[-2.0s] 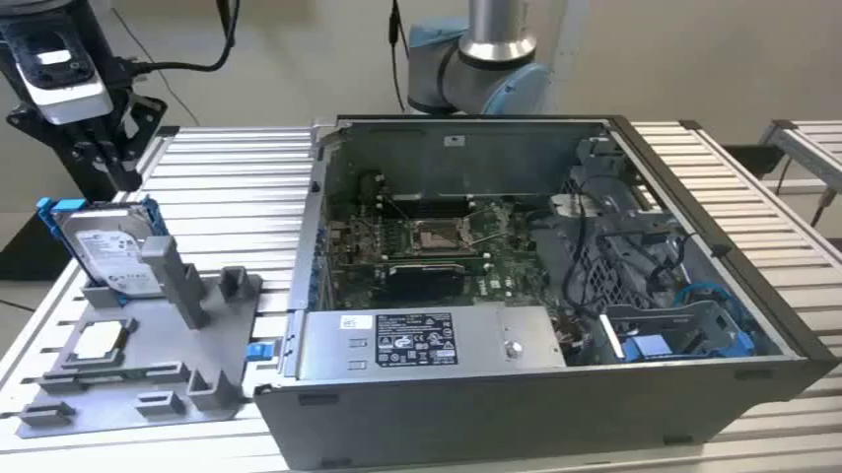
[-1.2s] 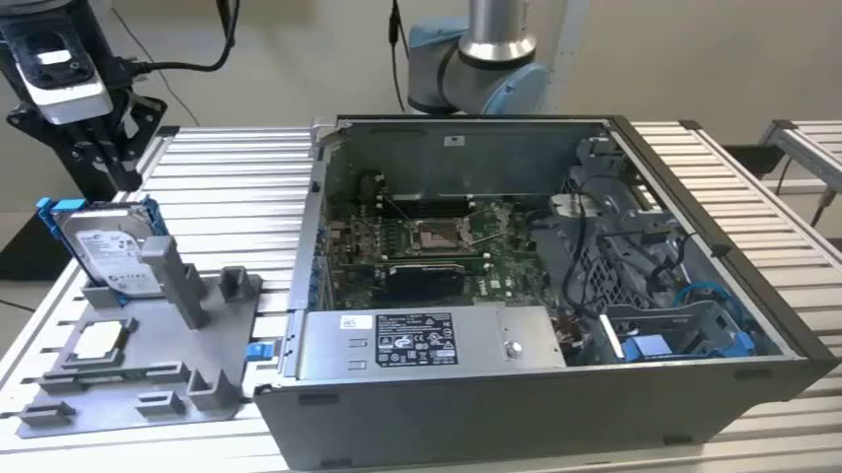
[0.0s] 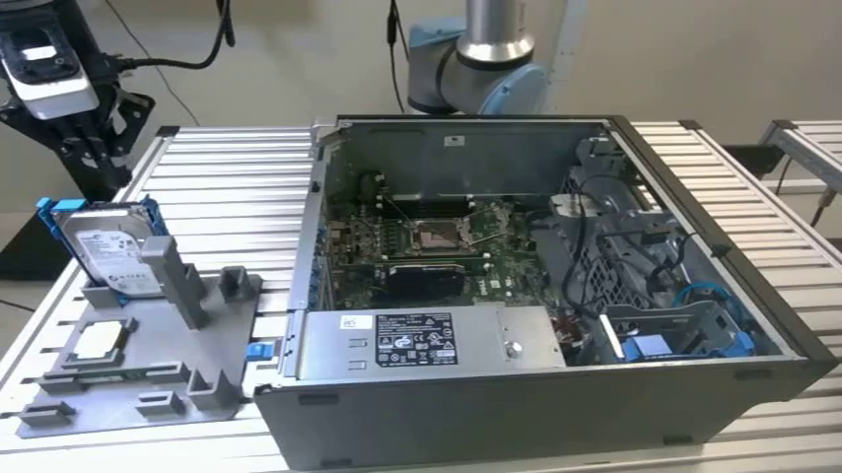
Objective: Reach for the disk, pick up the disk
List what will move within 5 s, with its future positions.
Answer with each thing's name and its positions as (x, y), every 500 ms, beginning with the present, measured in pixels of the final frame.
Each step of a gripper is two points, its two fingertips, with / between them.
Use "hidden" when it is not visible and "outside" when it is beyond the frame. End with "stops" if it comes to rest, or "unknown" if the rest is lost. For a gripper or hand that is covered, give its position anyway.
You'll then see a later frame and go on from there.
gripper: (127, 186)/(127, 186) (109, 186)/(109, 186) (104, 186)/(104, 186) (104, 187)/(104, 187) (102, 187)/(102, 187) (98, 187)/(98, 187) (93, 188)/(93, 188) (91, 188)/(91, 188) (90, 188)/(90, 188) (89, 189)/(89, 189) (82, 190)/(82, 190)

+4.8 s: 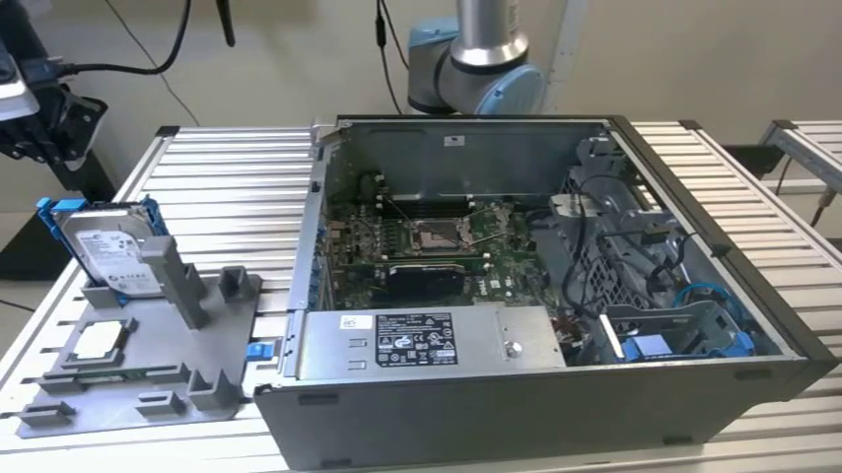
gripper: (86, 189)/(86, 189) (79, 190)/(79, 190) (74, 191)/(74, 191) (67, 192)/(67, 192) (62, 193)/(62, 193) stops

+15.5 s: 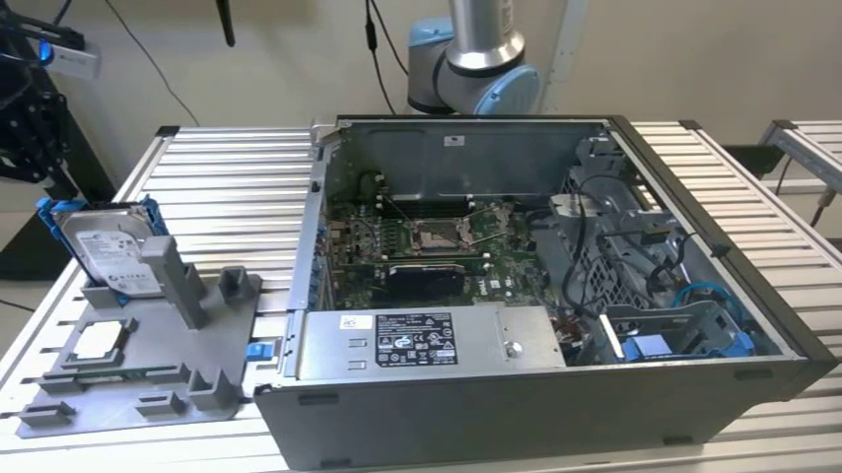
gripper: (72, 200)/(72, 200) (73, 201)/(73, 201) (73, 201)/(73, 201) (84, 167)/(45, 220) (84, 167)/(45, 221) (84, 167)/(45, 221) (85, 169)/(47, 222) (89, 175)/(51, 228) (93, 181)/(57, 234) (95, 186)/(63, 239) (98, 192)/(69, 245)

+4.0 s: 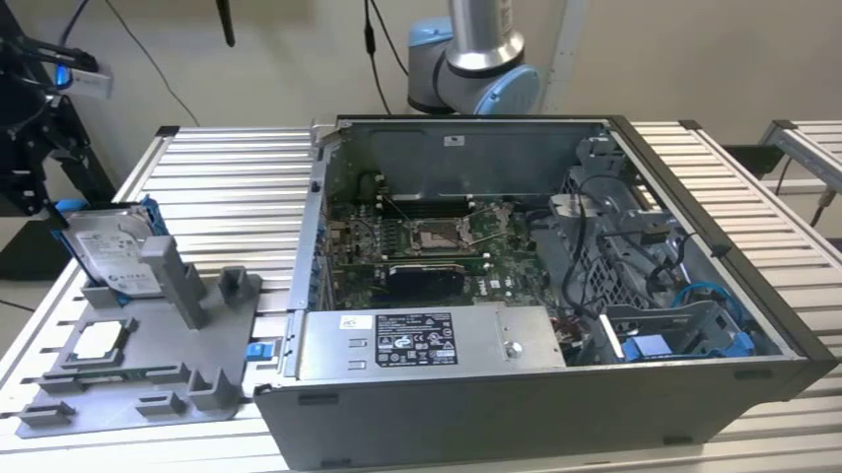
gripper: (93, 181)/(57, 234) (95, 186)/(63, 239) (98, 192)/(69, 245) (100, 198)/(74, 250) (100, 198)/(74, 251) (102, 200)/(75, 253) (105, 205)/(80, 258) (108, 211)/(84, 264) (112, 216)/(88, 269) (114, 218)/(91, 271) (112, 210)/(90, 263)

